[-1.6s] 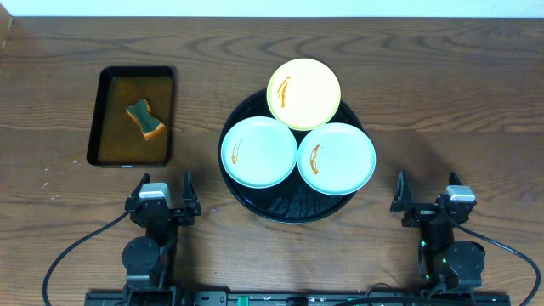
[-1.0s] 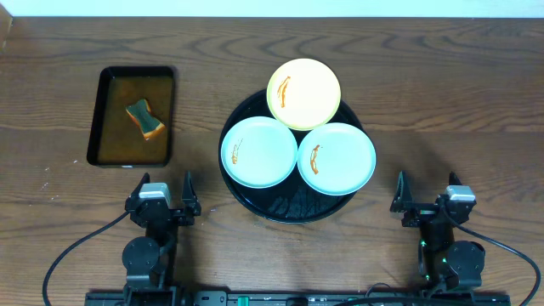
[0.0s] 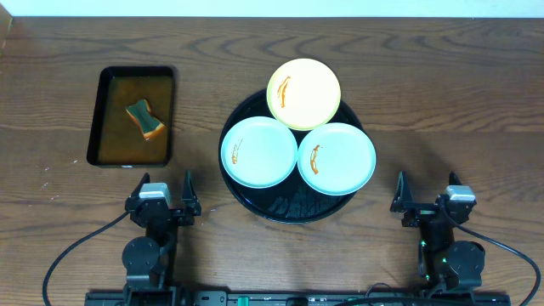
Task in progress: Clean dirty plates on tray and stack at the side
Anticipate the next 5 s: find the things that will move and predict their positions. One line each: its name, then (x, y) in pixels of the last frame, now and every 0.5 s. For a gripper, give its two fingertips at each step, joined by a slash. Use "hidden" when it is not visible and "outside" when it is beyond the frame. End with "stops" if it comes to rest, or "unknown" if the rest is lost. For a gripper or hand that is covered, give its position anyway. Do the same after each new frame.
green and orange sponge: (145, 119) (145, 119) (145, 119) (145, 119) (145, 119) (145, 119) (145, 119) (145, 119) (146, 119) (139, 107) (128, 91)
robot's left gripper: (153, 167)/(192, 169) (174, 166)/(210, 173) (195, 165)/(227, 193) (159, 126)/(201, 130) (133, 72)/(171, 64) (121, 84)/(149, 67) (120, 99)/(144, 84) (132, 106)/(156, 93) (139, 117)/(158, 105) (146, 107)/(147, 106) (110, 54)/(112, 53)

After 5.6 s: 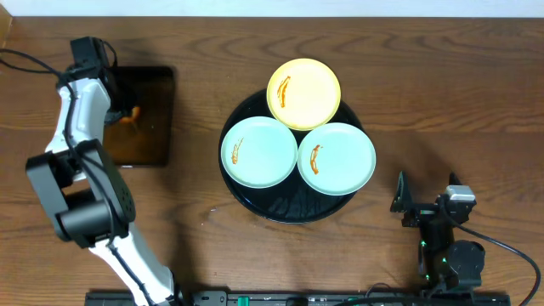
green and orange sponge: (128, 106) (123, 87) (119, 71) (112, 54) (101, 46) (70, 13) (63, 9) (96, 31) (149, 66) (204, 103) (254, 141)
robot's left gripper: (125, 93)/(126, 92) (101, 17)/(103, 16) (132, 85)/(134, 85) (83, 8)/(85, 8) (118, 62)/(119, 61) (94, 29)/(96, 28) (80, 17)/(83, 17) (125, 82)/(127, 81) (49, 15)/(52, 14) (209, 94)/(210, 93) (272, 140)/(274, 140)

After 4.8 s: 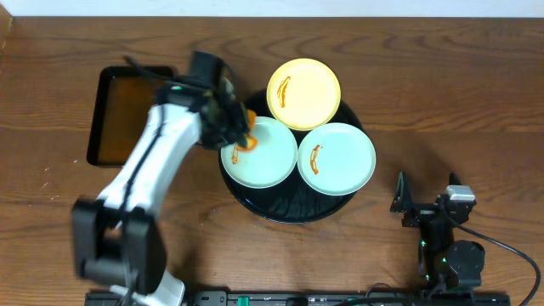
green and orange sponge: (246, 130) (262, 154) (258, 153) (258, 153) (258, 153) (258, 153) (258, 153) (258, 152) (258, 152) (258, 150) (261, 154)
robot's left gripper: (253, 123)/(255, 123) (272, 148)/(273, 148) (266, 147)/(268, 146) (266, 147)/(268, 146) (266, 147)/(268, 146) (266, 146)/(268, 146) (266, 145)/(268, 145) (266, 145)/(268, 145) (266, 145)/(268, 145) (266, 145)/(268, 144) (267, 145)/(281, 141)
robot's right gripper: (404, 173)/(449, 175) (404, 173)/(449, 175) (398, 170)/(439, 166) (383, 161)/(427, 139) (349, 82)/(368, 74) (288, 121)/(309, 118) (289, 130)/(304, 128) (288, 135)/(298, 134) (285, 138)/(294, 136) (289, 140)/(294, 139) (290, 139)/(292, 139)

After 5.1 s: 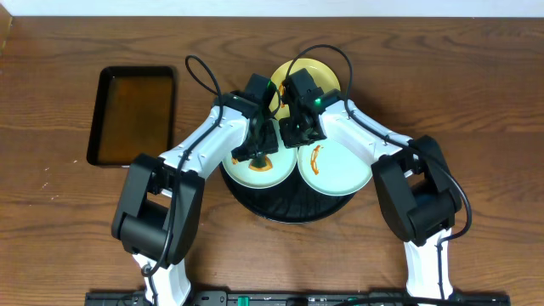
green and orange sponge: (261, 155) (261, 155) (262, 155) (261, 155) hidden hidden (252, 142) (249, 146) hidden hidden (248, 156)
robot's left gripper: (265, 145)/(282, 141) (262, 144)/(279, 141) (273, 144)/(275, 144) (269, 144)/(271, 144) (251, 146)/(252, 146) (236, 134)/(237, 134) (263, 128)/(264, 127) (245, 134)/(247, 134) (227, 128)/(229, 127) (254, 134)/(255, 134) (254, 147)/(256, 147)

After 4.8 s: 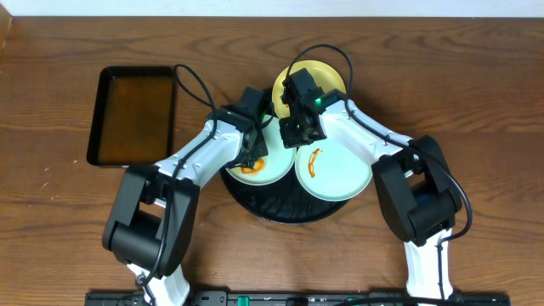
green and orange sponge: (252, 157) (240, 155) hidden hidden hidden (139, 115) (136, 118) (134, 122) stops
pale green plate: (258, 150) (258, 150) (258, 150) (258, 150) (254, 143) (262, 150) (263, 134) (264, 118) (265, 102) (264, 118) (315, 97)
robot's left gripper: (257, 147)/(259, 147) (239, 146)/(240, 146) (230, 114)/(231, 114) (236, 113)/(238, 113) (202, 96)/(203, 96) (129, 96)/(131, 95) (122, 109)/(123, 108) stops
robot's right gripper: (291, 139)/(291, 139) (291, 139)/(291, 139) (291, 139)/(291, 139) (291, 139)/(291, 139) (289, 132)/(289, 132) (293, 134)/(293, 134) (318, 96)/(318, 96) (297, 85)/(297, 85) (281, 76)/(281, 76) (279, 91)/(279, 91) (344, 83)/(344, 83)

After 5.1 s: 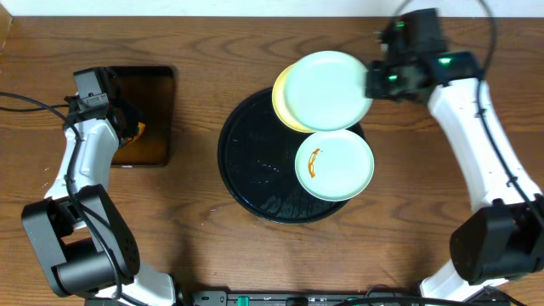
green and orange sponge: (132, 125) (132, 125) (132, 125) (132, 125) (134, 125) (134, 125) (134, 125) (136, 113) (138, 102) (174, 107) (220, 121)
pale green plate: (328, 91) (408, 90) (428, 117) (428, 124) stops
yellow plate: (309, 96) (309, 96) (309, 96) (309, 96) (309, 96) (309, 96) (301, 90) (284, 111) (268, 131) (261, 141) (260, 142)
robot's left gripper: (124, 109)/(125, 108) (124, 110)/(125, 108) (124, 110)/(125, 109) (124, 110)/(125, 109) (126, 109)/(127, 108) (127, 110)/(128, 109) (127, 110)/(128, 109) (126, 109)/(127, 108) (133, 98)/(135, 97) (172, 92)/(174, 91) (229, 112)/(231, 111)
robot's right gripper: (365, 84)/(365, 84) (447, 98)/(447, 98) (463, 124)/(471, 130) (432, 93)/(462, 109) (350, 77)/(378, 82) (330, 93)/(353, 97) (337, 91)/(337, 91) (316, 95)/(316, 95) (294, 123)/(294, 123) (297, 137)/(297, 137) (294, 135)/(294, 135)

